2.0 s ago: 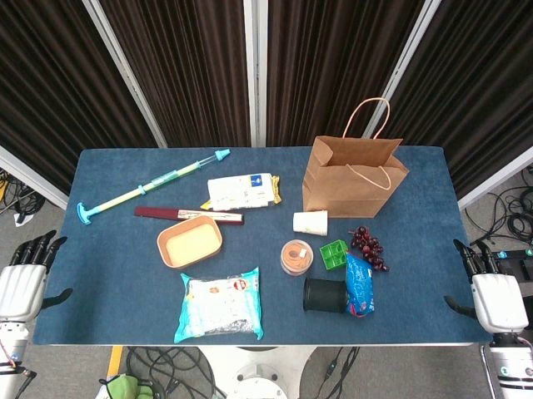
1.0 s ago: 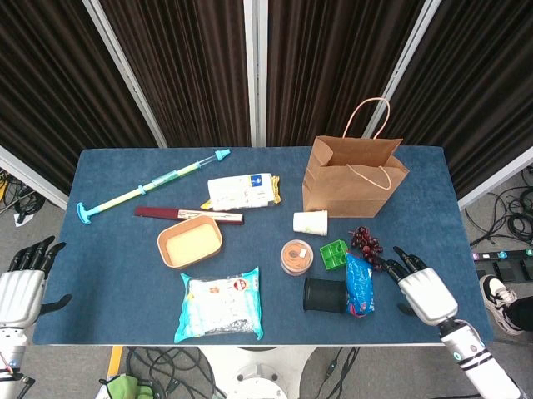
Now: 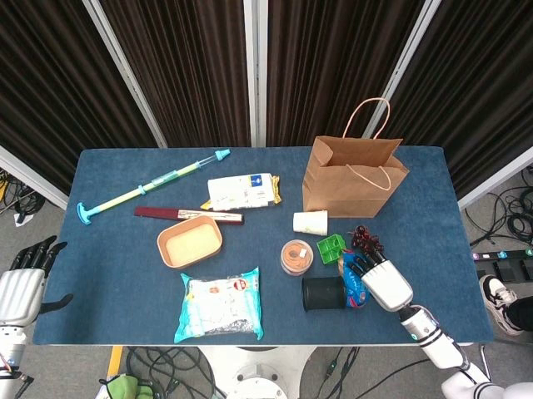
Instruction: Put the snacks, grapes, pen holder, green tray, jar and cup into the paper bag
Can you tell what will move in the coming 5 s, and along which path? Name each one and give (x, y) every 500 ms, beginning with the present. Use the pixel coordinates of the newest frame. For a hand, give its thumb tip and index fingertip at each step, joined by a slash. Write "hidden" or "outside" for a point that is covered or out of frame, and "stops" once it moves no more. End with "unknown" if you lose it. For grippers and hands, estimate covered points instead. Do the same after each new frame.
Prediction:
blue snack bag: (355, 279) (360, 255) (365, 202) (383, 145) (369, 145) (355, 154) (347, 166) hidden hidden hidden hidden
left robot hand: (72, 295)/(67, 243) (74, 294)/(70, 241) (75, 293)/(71, 240) (77, 294)/(73, 242) (78, 297)/(75, 244) (80, 298)/(77, 245) (82, 297)/(79, 245) (81, 294)/(78, 242) (83, 293)/(81, 241) (80, 295)/(77, 243) (80, 296)/(76, 244)
right robot hand: (361, 293)/(346, 264) (373, 271)/(358, 238) (384, 227)/(372, 180) (396, 175)/(398, 122) (379, 168)/(387, 125) (366, 169)/(372, 122) (365, 163)/(375, 129) (383, 190)/(386, 150) (411, 263)/(408, 240) (394, 266)/(379, 226) (375, 262)/(360, 230)

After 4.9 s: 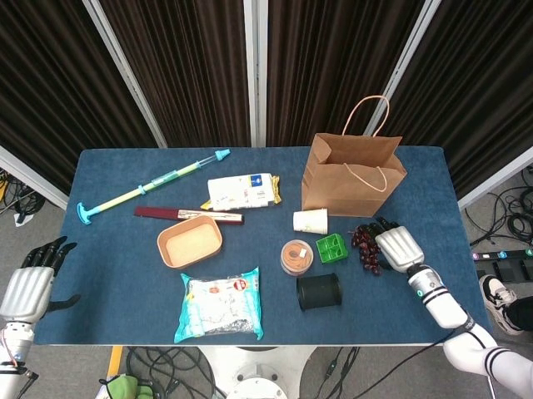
dark red grapes: (366, 249) (357, 259) (362, 254) (372, 219) (404, 145) (406, 126) (368, 148) hidden hidden hidden hidden
right robot hand: (377, 263)/(361, 228) (365, 262)/(353, 238) (370, 254)/(361, 233) (384, 219)/(378, 197) (417, 150)/(423, 121) (419, 133)/(423, 104) (379, 158)/(373, 121) (370, 154)/(380, 94) (351, 237)/(336, 182) (335, 294)/(306, 244) (327, 307)/(300, 260)

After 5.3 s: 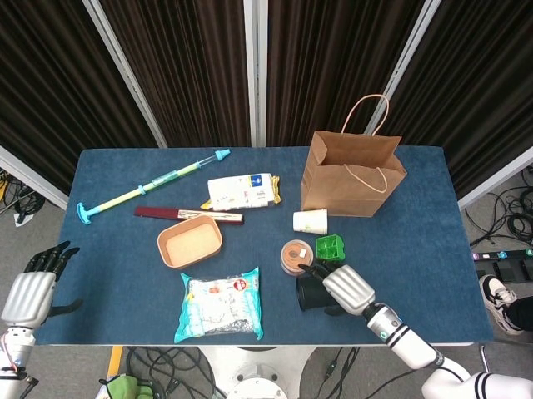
black mesh pen holder: (319, 293) (317, 290) (317, 277) (347, 209) (375, 149) (375, 133) (358, 149) (346, 168) stops
right robot hand: (325, 311)/(299, 266) (320, 308)/(301, 273) (320, 296)/(303, 260) (344, 234)/(337, 186) (368, 175)/(366, 123) (369, 160)/(364, 106) (359, 163)/(354, 106) (349, 197)/(342, 145) (343, 255)/(327, 218) (352, 269)/(329, 238) (350, 269)/(333, 229)

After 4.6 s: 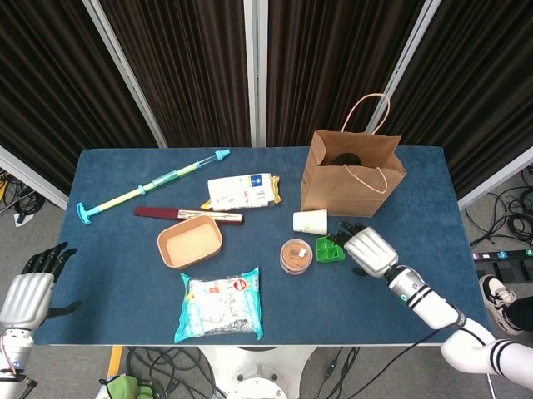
green plastic tray: (330, 249) (330, 249) (330, 249) (332, 248) (339, 241) (354, 200) (373, 145) (355, 152) (338, 162) stops
right robot hand: (352, 269)/(327, 237) (349, 269)/(335, 227) (340, 266)/(330, 225) (337, 262)/(329, 227) (345, 256)/(336, 224) (360, 217)/(359, 183) (374, 164)/(381, 128) (366, 161)/(374, 115) (342, 183)/(343, 128) (320, 250)/(295, 197) (315, 275)/(278, 234)

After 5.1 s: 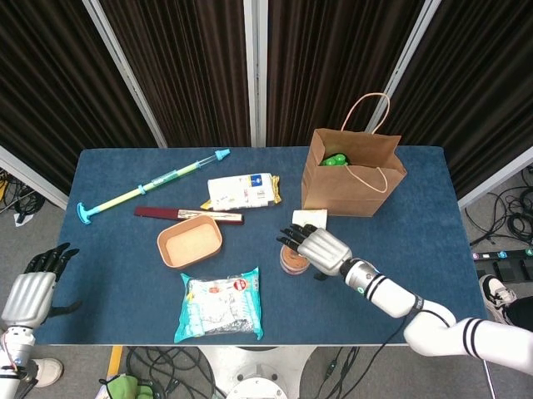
clear jar with brown contents: (297, 257) (296, 257) (283, 246) (312, 183) (372, 140) (366, 147) (363, 166) (365, 170) stops
right robot hand: (315, 277)/(277, 239) (308, 275)/(272, 240) (294, 263)/(265, 234) (317, 206)/(302, 162) (371, 164)/(370, 115) (364, 164)/(371, 121) (364, 168)/(371, 112) (329, 208)/(322, 167) (329, 239)/(320, 204) (342, 252)/(337, 211) (337, 254)/(336, 211)

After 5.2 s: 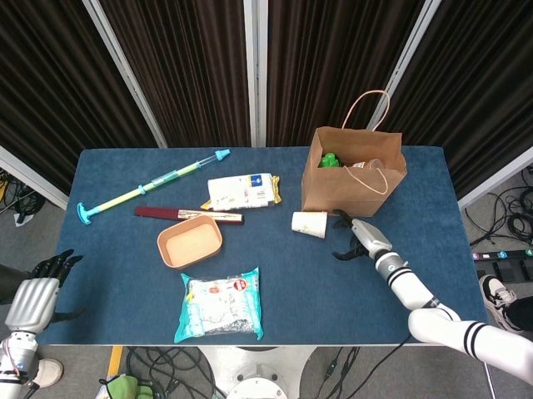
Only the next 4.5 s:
white paper cup: (310, 224) (307, 223) (291, 217) (283, 212) (289, 220) (302, 230) (311, 237) (307, 232) (332, 180) (383, 147)
right robot hand: (332, 254)/(333, 211) (311, 252)/(307, 210) (299, 246)/(287, 206) (287, 236)/(276, 211) (284, 232)/(274, 212) (288, 233)/(279, 216) (292, 233)/(287, 219) (285, 215)/(298, 206) (321, 159)/(334, 150) (375, 125)/(383, 103)

